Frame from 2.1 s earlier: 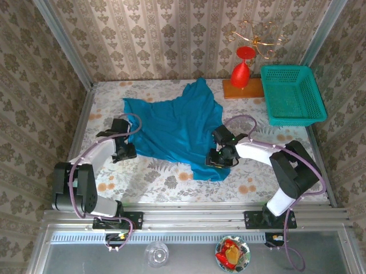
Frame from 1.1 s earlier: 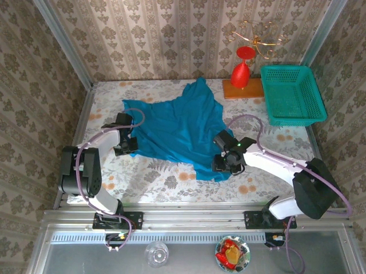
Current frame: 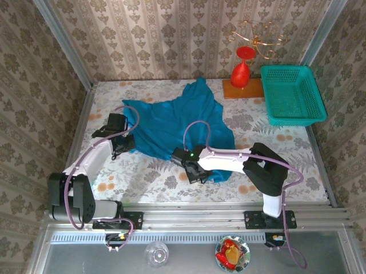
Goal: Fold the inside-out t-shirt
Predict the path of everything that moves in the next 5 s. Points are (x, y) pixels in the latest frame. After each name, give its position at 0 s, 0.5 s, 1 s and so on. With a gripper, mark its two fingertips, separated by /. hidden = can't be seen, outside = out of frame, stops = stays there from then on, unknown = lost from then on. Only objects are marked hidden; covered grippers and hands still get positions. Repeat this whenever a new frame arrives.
blue t-shirt: (181, 130) (180, 119) (190, 110) (183, 105) (188, 80) (188, 106) (182, 136) (180, 141) (179, 146) (180, 148) (180, 149)
robot's left gripper: (127, 146)/(128, 146) (125, 119)/(126, 119) (107, 87)/(108, 87) (100, 62)/(100, 62) (88, 22)/(88, 21) (113, 132)/(114, 132) (107, 156)/(108, 154) (100, 151)/(105, 146) (124, 147)/(127, 145) (129, 153)/(131, 152) (124, 151)/(126, 149)
robot's right gripper: (201, 175)/(202, 175) (235, 117)/(236, 117) (282, 78)/(282, 79) (268, 69)/(268, 69) (265, 37)/(265, 37) (237, 131)/(237, 131) (222, 166)/(231, 168) (223, 170)/(233, 171) (234, 181)/(235, 182) (238, 184)/(243, 186) (222, 159)/(230, 162)

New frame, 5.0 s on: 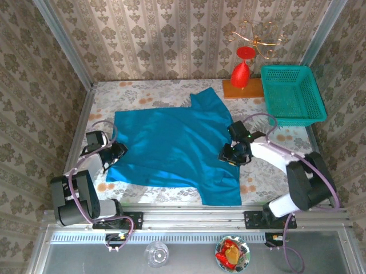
blue t-shirt: (180, 149) (188, 146) (194, 144) (197, 144) (201, 144) (201, 144) (201, 144) (201, 144) (200, 146) stops
robot's left gripper: (124, 151)/(126, 149) (119, 147)/(123, 143) (128, 162)/(134, 159) (125, 162)/(135, 162) (129, 165)/(134, 166) (140, 164)/(148, 165) (140, 171)/(147, 173) (140, 173)/(141, 173) (141, 191)/(143, 191) (138, 179)/(145, 176) (123, 141)/(131, 137)
robot's right gripper: (222, 159)/(230, 162) (234, 141)/(243, 147) (244, 132)/(253, 139) (219, 151)/(230, 155) (233, 147)/(243, 153) (237, 144)/(246, 150) (237, 144)/(247, 150) (238, 143)/(247, 149) (238, 144)/(247, 150) (236, 141)/(245, 146) (233, 134)/(241, 138)

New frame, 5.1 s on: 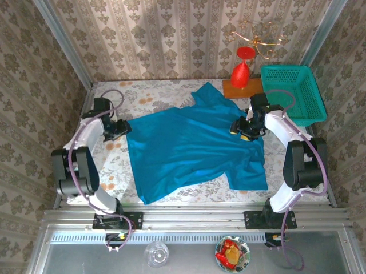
blue t-shirt: (198, 146) (198, 145) (196, 144) (186, 141) (180, 139) (177, 140) stops
red wine glass: (242, 68) (242, 68) (242, 68) (242, 68) (242, 68) (242, 68) (249, 63) (256, 59) (252, 64) (250, 64) (246, 66)
robot's left gripper: (122, 135)/(129, 131) (124, 125)/(128, 123) (127, 118)/(127, 118) (122, 105)/(122, 105) (134, 116)/(134, 115) (124, 130)/(124, 130) (118, 131)/(118, 131) (118, 131)/(120, 129) (126, 130)/(129, 129) (126, 135)/(129, 134) (127, 149)/(129, 148)
robot's right gripper: (232, 132)/(241, 137) (232, 135)/(241, 139) (233, 140)/(241, 144) (211, 155)/(220, 158) (211, 123)/(220, 125) (202, 102)/(210, 103) (203, 100)/(211, 103) (211, 99)/(219, 101) (201, 96)/(208, 98) (187, 110)/(194, 112) (210, 142)/(218, 145)

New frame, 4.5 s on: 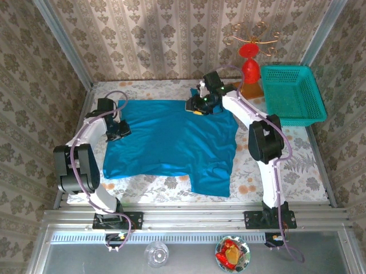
blue t-shirt: (176, 139) (176, 139) (176, 139) (176, 139) (181, 140) (183, 140) stops
red wine glass: (250, 64) (246, 66) (242, 68) stops
robot's left gripper: (126, 135)/(129, 134) (127, 149)/(129, 148) (124, 152)/(127, 150) (122, 152)/(125, 150) (117, 165)/(123, 161) (117, 186)/(122, 181) (121, 190)/(126, 186) (123, 188)/(124, 187) (113, 187)/(114, 186) (114, 185)/(115, 185) (115, 170)/(115, 169)
robot's right gripper: (187, 109)/(194, 112) (209, 142)/(217, 144) (227, 187)/(235, 189) (229, 192)/(229, 192) (246, 180)/(246, 180) (251, 174)/(251, 174) (248, 173)/(249, 173) (248, 173)/(249, 173) (254, 173)/(254, 173) (257, 177)/(257, 177) (253, 170)/(253, 171)

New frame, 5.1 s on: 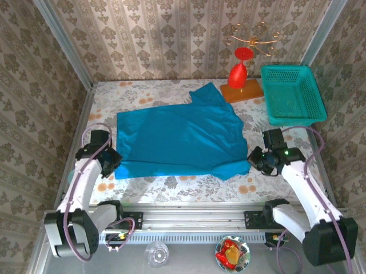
robot's left gripper: (115, 165)/(116, 165) (114, 159)/(115, 159) (110, 153)/(113, 151) (123, 166)/(123, 166) (120, 172)/(120, 172) (124, 163)/(125, 163) (125, 164)/(126, 163) (125, 165)/(127, 164) (126, 165)/(127, 164) (127, 169)/(128, 168) (127, 168)/(128, 168)
robot's right gripper: (251, 162)/(251, 162) (243, 137)/(243, 138) (239, 136)/(247, 140) (229, 154)/(239, 159) (236, 167)/(246, 172) (216, 165)/(225, 168) (212, 162)/(218, 164) (210, 149)/(210, 149) (216, 145)/(227, 146) (234, 149)/(241, 151) (235, 148)/(236, 148)

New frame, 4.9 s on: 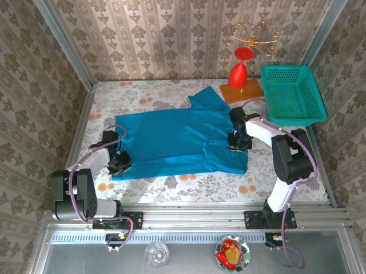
blue t-shirt: (184, 140) (184, 139) (184, 140) (183, 140) (183, 140) (185, 142) (185, 142) (185, 142) (185, 141) (186, 141) (191, 146)
robot's right gripper: (234, 149)/(237, 150) (234, 142)/(235, 142) (235, 141)/(241, 142) (234, 164)/(245, 168) (233, 161)/(247, 169) (243, 162)/(256, 170) (236, 159)/(242, 160) (240, 159)/(241, 160) (242, 153)/(248, 153) (225, 156)/(238, 158) (238, 165)/(248, 172)

